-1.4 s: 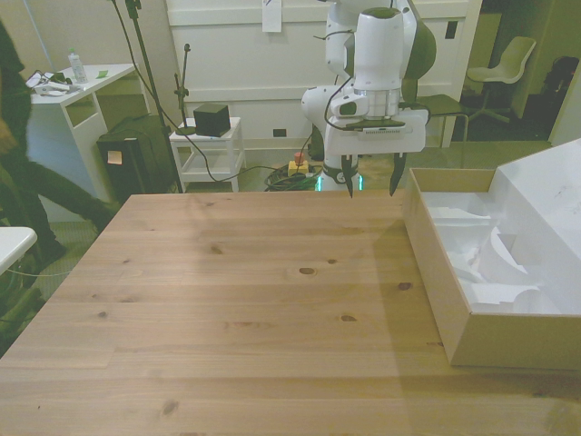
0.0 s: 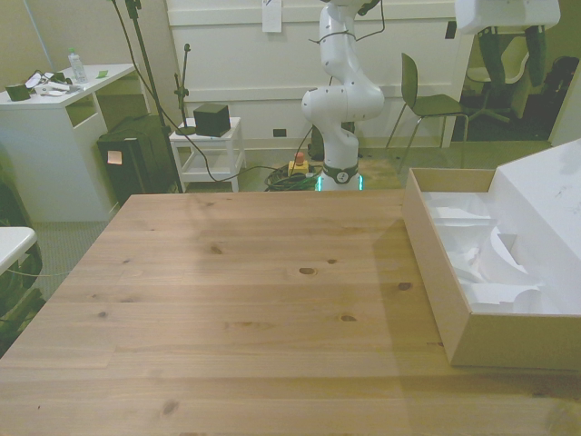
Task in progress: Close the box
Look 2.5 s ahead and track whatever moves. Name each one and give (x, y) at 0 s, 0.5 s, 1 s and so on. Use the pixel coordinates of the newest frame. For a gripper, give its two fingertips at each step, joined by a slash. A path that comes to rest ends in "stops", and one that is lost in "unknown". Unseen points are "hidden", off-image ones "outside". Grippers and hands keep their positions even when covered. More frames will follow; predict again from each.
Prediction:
cardboard box with hinged lid: (510, 258) (510, 258) (510, 258) (510, 256) (502, 261) (489, 270)
gripper: (503, 86)/(536, 83) (566, 92)/outside outside outside outside (372, 158)/(415, 162)

